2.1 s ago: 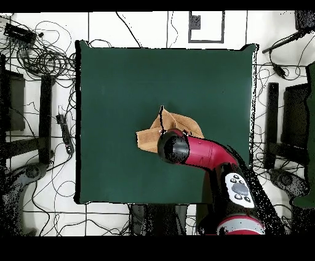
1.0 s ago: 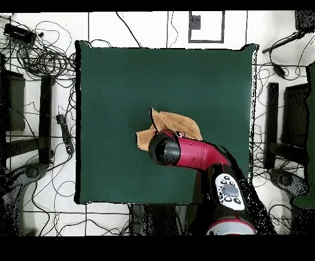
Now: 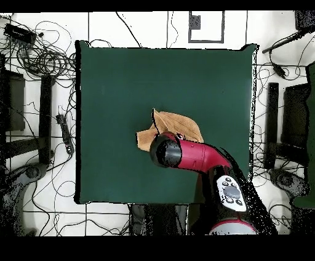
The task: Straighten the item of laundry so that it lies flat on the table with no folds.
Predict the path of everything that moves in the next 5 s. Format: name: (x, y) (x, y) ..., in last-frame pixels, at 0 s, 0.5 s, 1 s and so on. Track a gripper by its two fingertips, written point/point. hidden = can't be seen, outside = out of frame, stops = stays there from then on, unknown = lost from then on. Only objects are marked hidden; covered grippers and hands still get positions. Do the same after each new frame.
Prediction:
tan towel: (169, 134) (171, 135) (174, 137) (176, 140) (176, 145) (175, 149) (175, 151) (175, 152) (174, 152) (172, 154) (170, 155)
gripper: (170, 136)/(170, 136) (174, 139)/(174, 139) (183, 146)/(183, 146) (183, 153)/(183, 153) (181, 162)/(181, 162) (176, 168)/(176, 168) (175, 171)/(175, 171) (174, 171)/(174, 171) (172, 170)/(172, 170) (166, 171)/(166, 171) (162, 170)/(162, 170)

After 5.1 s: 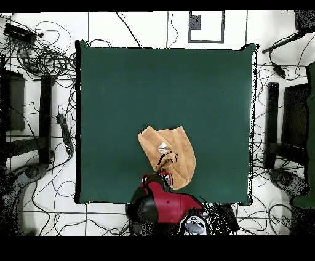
gripper: (162, 170)/(162, 170) (161, 169)/(161, 169) (157, 168)/(157, 168) (155, 169)/(155, 169) (148, 170)/(156, 170) (143, 171)/(153, 170) (142, 170)/(151, 169) (139, 170)/(148, 169) (131, 170)/(140, 169) (123, 170)/(132, 169) (122, 170)/(132, 170)

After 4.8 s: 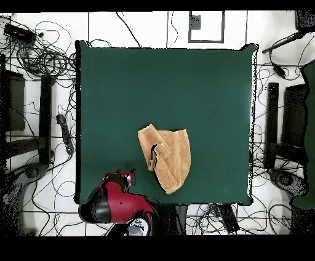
gripper: (122, 170)/(131, 169) (124, 170)/(133, 170) (127, 167)/(137, 168) (134, 168)/(145, 169) (154, 166)/(164, 168) (156, 167)/(166, 169) (157, 172)/(167, 173) (161, 173)/(171, 174) (167, 171)/(177, 172) (172, 162)/(182, 163) (170, 150)/(180, 150)

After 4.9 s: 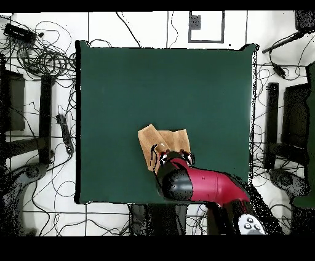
gripper: (170, 151)/(181, 151) (167, 143)/(177, 143) (165, 147)/(175, 147) (165, 148)/(175, 148) (168, 148)/(178, 148) (172, 148)/(181, 148) (172, 148)/(181, 148) (171, 148)/(181, 148) (170, 147)/(180, 148) (162, 147)/(172, 147) (160, 147)/(169, 146)

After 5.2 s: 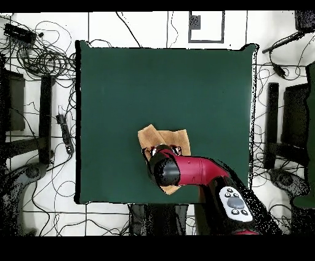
gripper: (160, 147)/(170, 146) (160, 147)/(170, 146) (161, 146)/(170, 146) (165, 145)/(166, 145) (164, 145)/(164, 145) (162, 146)/(162, 146) (145, 147)/(145, 147) (138, 147)/(138, 147) (145, 147)/(145, 147) (151, 144)/(151, 144) (151, 143)/(151, 143)

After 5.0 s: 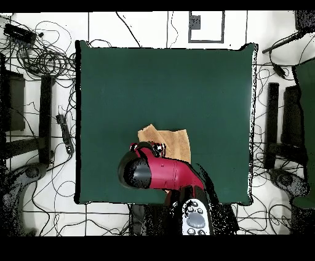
gripper: (151, 143)/(151, 143) (152, 142)/(152, 142) (154, 145)/(154, 145) (157, 146)/(157, 146) (164, 146)/(164, 146) stops

